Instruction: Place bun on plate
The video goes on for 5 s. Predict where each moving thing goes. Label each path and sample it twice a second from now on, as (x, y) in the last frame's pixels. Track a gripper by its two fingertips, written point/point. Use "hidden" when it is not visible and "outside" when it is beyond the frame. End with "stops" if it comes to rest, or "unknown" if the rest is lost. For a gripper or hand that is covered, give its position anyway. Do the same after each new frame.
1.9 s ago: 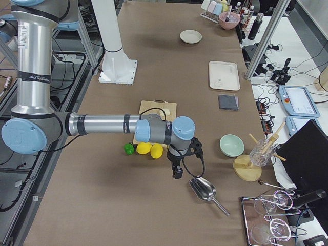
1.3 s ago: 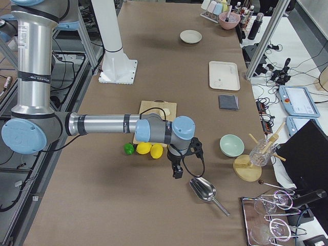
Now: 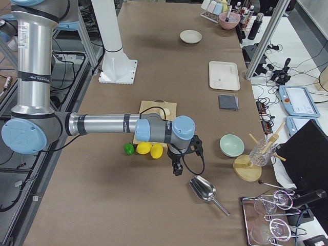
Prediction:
robot's left gripper: outside outside outside outside outside/(180, 1) (188, 13)/(186, 17) (190, 23)/(188, 27) (188, 29)/(187, 32) (188, 31)/(187, 33) (189, 32)/(189, 33) (190, 33)/(190, 34)
robot's right gripper: (170, 155)/(175, 172) (170, 154)/(175, 171) (169, 154)/(174, 171) (169, 154)/(174, 171) (171, 150)/(175, 167) (172, 147)/(176, 164) (171, 146)/(175, 163) (171, 146)/(175, 162) (171, 145)/(175, 162) (175, 142)/(179, 158) (184, 122)/(187, 137)

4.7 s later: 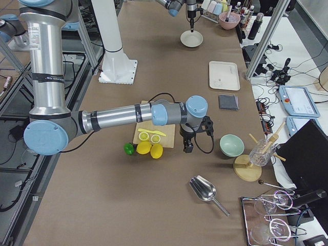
pale bun: hidden hidden (165, 112) (165, 112) (165, 112) (165, 112) (165, 112) (165, 110) (166, 107) (167, 102) (168, 89)
round cream plate: (192, 38) (190, 45) (186, 52) (179, 60) (171, 68) (170, 69) (170, 70) stops
robot's left gripper: (190, 32)/(190, 33) (189, 36)/(189, 37) (183, 49)/(183, 49) (173, 60)/(173, 60) (170, 63)/(170, 63) (170, 63)/(170, 63) (170, 63)/(170, 63) (170, 63)/(170, 63) (170, 60)/(170, 63) (174, 48)/(175, 52) (175, 37)/(175, 41)
robot's right gripper: (181, 135)/(184, 151) (182, 112)/(184, 126) (178, 102)/(179, 114) (171, 102)/(173, 113) (167, 104)/(170, 114) (166, 106)/(169, 116) (164, 108)/(167, 117) (164, 111)/(166, 116) (164, 109)/(165, 113) (170, 98)/(171, 102) (176, 75)/(176, 79)

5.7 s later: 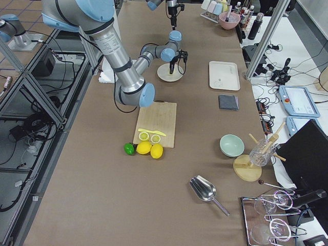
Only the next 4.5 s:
robot's left gripper: (174, 27)/(173, 31) (175, 27)/(173, 30) (176, 23)/(175, 26) (180, 8)/(177, 11) (178, 2)/(176, 5) outside/(176, 3) outside/(176, 2) outside/(176, 1) stops
robot's right gripper: (171, 70)/(171, 74) (170, 70)/(170, 75) (174, 67)/(173, 76) (184, 86)/(187, 97) (189, 130)/(195, 144) (185, 161)/(192, 178) (179, 167)/(186, 185) stops

